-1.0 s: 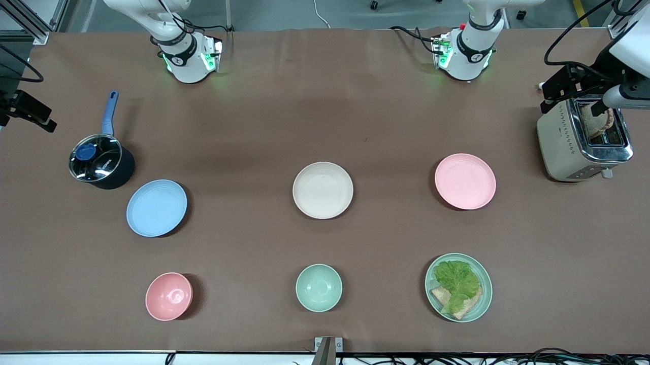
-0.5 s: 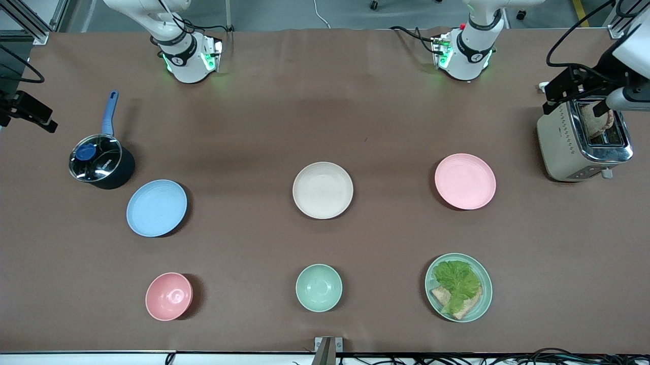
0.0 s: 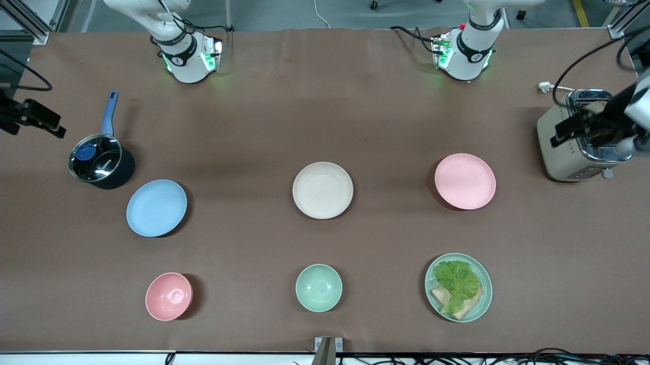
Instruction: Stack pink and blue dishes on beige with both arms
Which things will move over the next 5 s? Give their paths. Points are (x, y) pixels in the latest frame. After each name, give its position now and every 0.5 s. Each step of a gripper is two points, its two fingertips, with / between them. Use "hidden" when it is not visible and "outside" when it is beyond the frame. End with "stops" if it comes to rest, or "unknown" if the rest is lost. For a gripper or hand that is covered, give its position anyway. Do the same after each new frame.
pink plate: (465, 181) (465, 181) (465, 181) (458, 183) (450, 185) (418, 187) (356, 188) (331, 189) (324, 190) stops
blue plate: (156, 208) (156, 208) (156, 208) (156, 207) (155, 206) (162, 208) (191, 212) (252, 206) (281, 193) (305, 187) (319, 184)
robot's left gripper: (554, 143)/(592, 144) (517, 178)/(544, 183) (496, 178)/(514, 184) (488, 181)/(495, 183) (491, 188)/(492, 188) (444, 190)/(445, 191) (381, 183)/(383, 183) (354, 182)/(356, 182) (346, 181)/(361, 179) (403, 187)/(435, 186) (488, 176)/(526, 178)
robot's right gripper: (20, 132)/(62, 135) (70, 182)/(99, 183) (96, 203)/(118, 201) (123, 210)/(139, 209) (137, 207)/(138, 207) (114, 208)/(115, 208) (163, 208)/(164, 208) (227, 200)/(229, 200) (251, 187)/(252, 187) (277, 180)/(279, 180) (294, 181)/(296, 181)

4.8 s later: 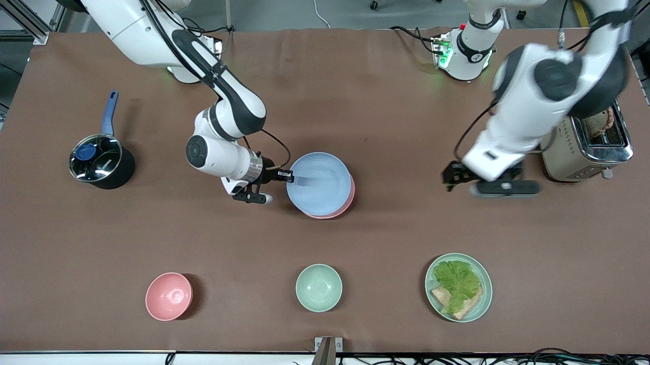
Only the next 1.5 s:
robot's left gripper: (450, 188)/(486, 189) (552, 147)/(597, 149) (606, 116)/outside (607, 112)/outside
robot's right gripper: (291, 179)/(293, 179) (293, 182)/(300, 183) (238, 187)/(264, 187) (86, 178)/(121, 185)

